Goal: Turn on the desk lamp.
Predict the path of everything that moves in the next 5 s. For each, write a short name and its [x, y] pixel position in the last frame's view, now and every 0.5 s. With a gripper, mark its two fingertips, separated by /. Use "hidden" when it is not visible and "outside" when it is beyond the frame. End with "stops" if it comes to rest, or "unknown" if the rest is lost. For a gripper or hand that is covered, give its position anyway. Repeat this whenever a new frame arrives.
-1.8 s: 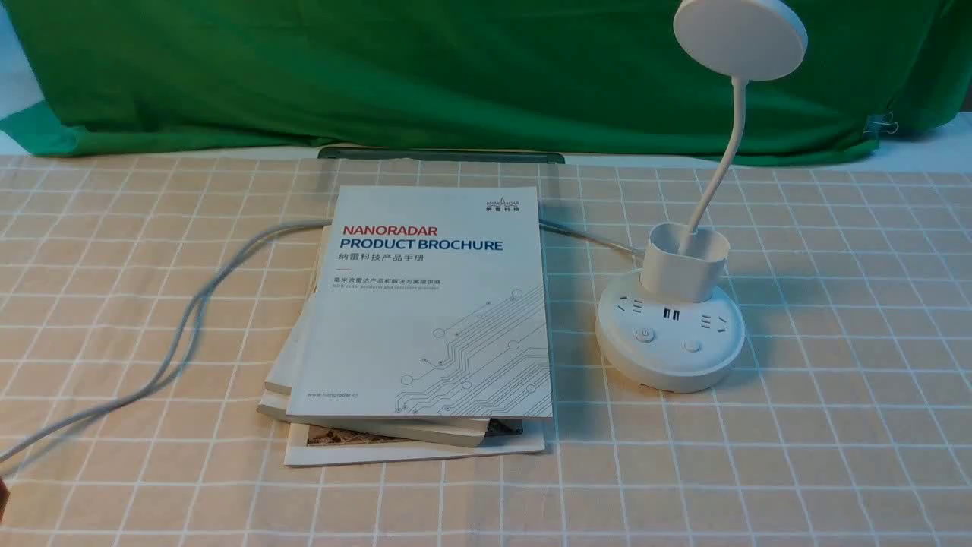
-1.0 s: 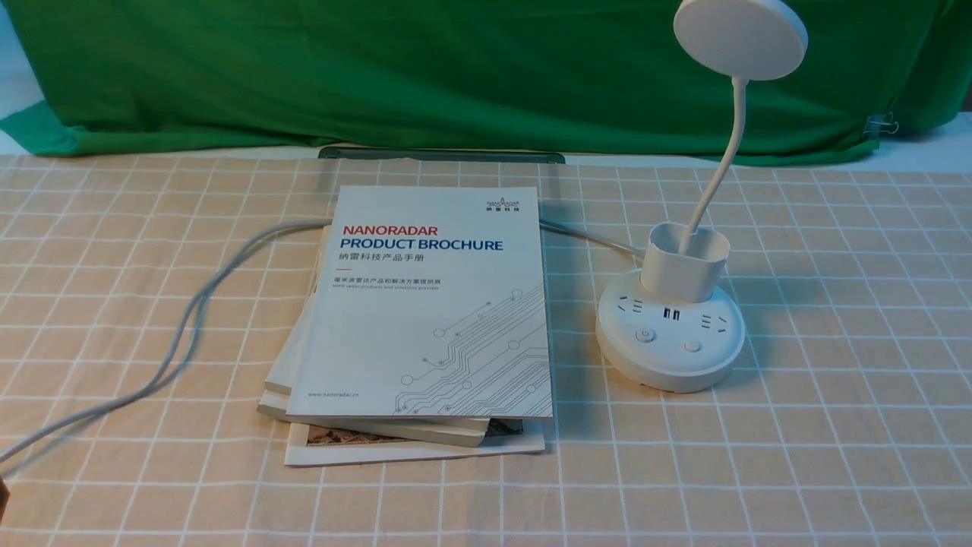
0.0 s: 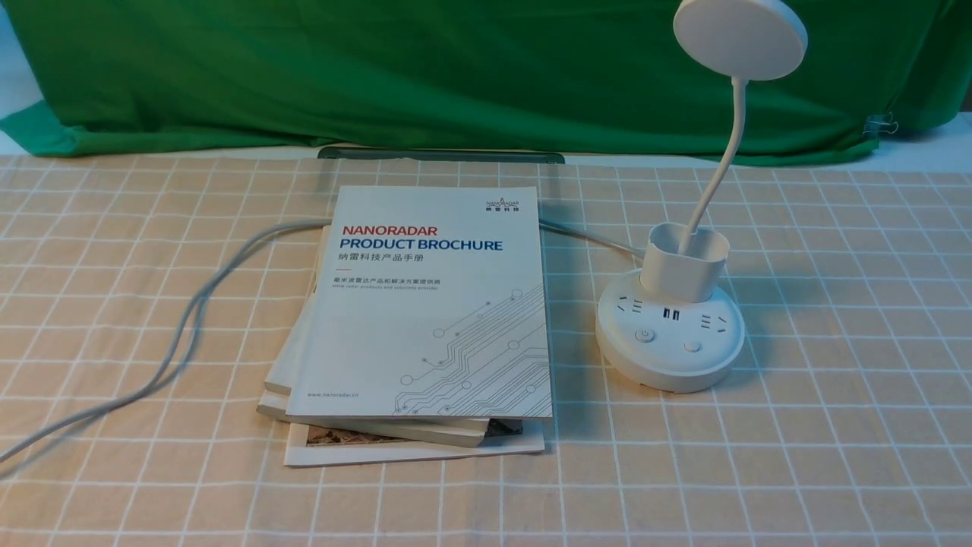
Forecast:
robot's right gripper: outside outside outside outside outside [775, 337]/[778, 336] [704, 324]/[706, 322] [699, 339]/[701, 337] [696, 349]/[699, 347] stops

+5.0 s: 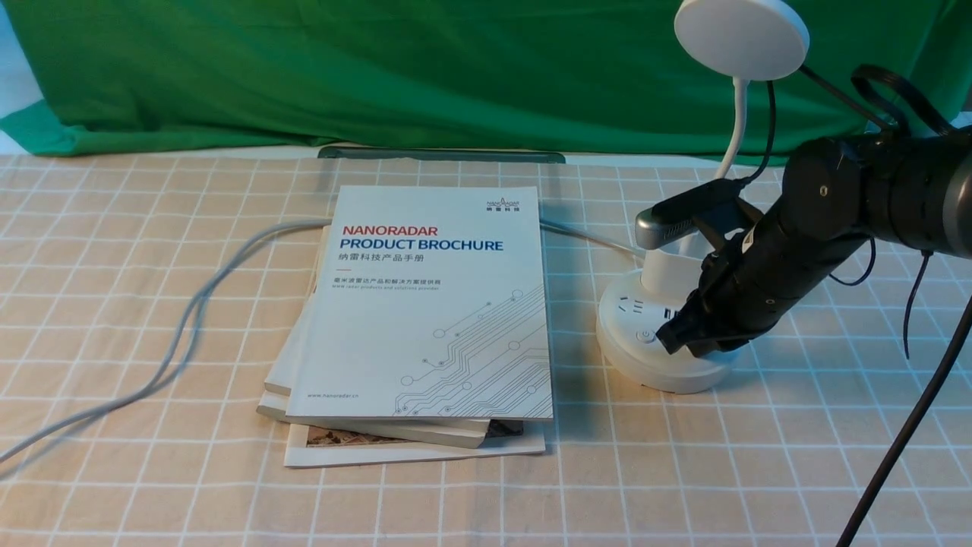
robot's right gripper: [693, 353]/[696, 351] [696, 346]/[699, 344] [694, 328]/[697, 327] [693, 345]/[696, 343] [752, 214]/[757, 211] outside outside outside outside outside outside

